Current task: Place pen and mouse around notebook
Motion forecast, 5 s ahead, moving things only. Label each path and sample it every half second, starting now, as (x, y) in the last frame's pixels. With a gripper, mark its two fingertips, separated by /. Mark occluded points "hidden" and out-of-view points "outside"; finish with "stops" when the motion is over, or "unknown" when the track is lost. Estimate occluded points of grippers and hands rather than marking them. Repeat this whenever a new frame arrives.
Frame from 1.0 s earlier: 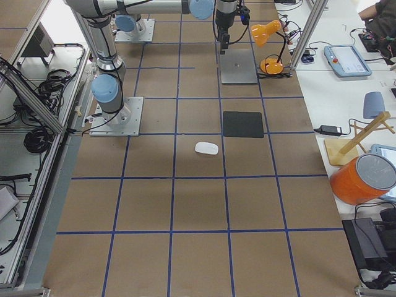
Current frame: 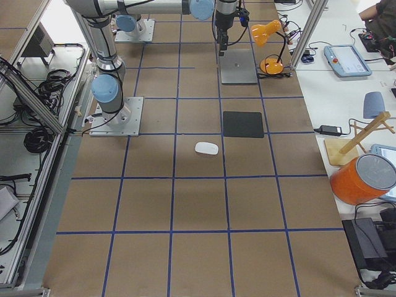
white computer mouse: (207, 148) (207, 148) (207, 148) (207, 148) (207, 148) (207, 148) (209, 147) (212, 145) (231, 128) (240, 122) (241, 124)
pink pen: hidden hidden hidden (200, 11) (200, 11) (200, 11) (205, 9) (211, 8) (215, 21) (213, 40) (207, 58)
right gripper: (222, 56)/(222, 51) (222, 72)/(222, 66) (221, 89)/(221, 83) (216, 128)/(216, 121) (212, 141)/(212, 133) (208, 153)/(208, 143) (209, 155)/(209, 145) (213, 152)/(213, 143) (233, 134)/(233, 126) (242, 128)/(242, 120) (243, 129)/(243, 121)
left gripper: outside outside outside (202, 12)/(202, 9) (202, 12)/(202, 9) (202, 12)/(202, 10) (207, 10)/(207, 8) (214, 9)/(212, 7) (217, 21)/(215, 20) (215, 39)/(212, 38) (210, 56)/(207, 56)

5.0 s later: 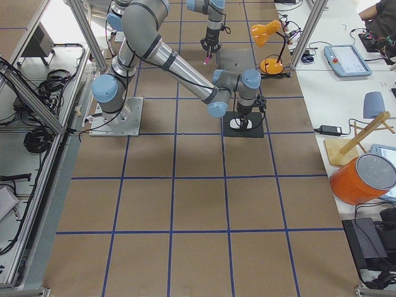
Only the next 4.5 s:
pink pen: (207, 58) (205, 62) (203, 66) stops
right gripper: (243, 129)/(243, 121) (238, 109)/(238, 101) (234, 89)/(234, 82) (223, 70)/(223, 65) (215, 59)/(216, 54) stops
left gripper: (210, 56)/(207, 56) (208, 60)/(204, 59) (207, 64)/(201, 63) (208, 52)/(201, 51) (209, 42)/(202, 41) outside outside outside outside outside

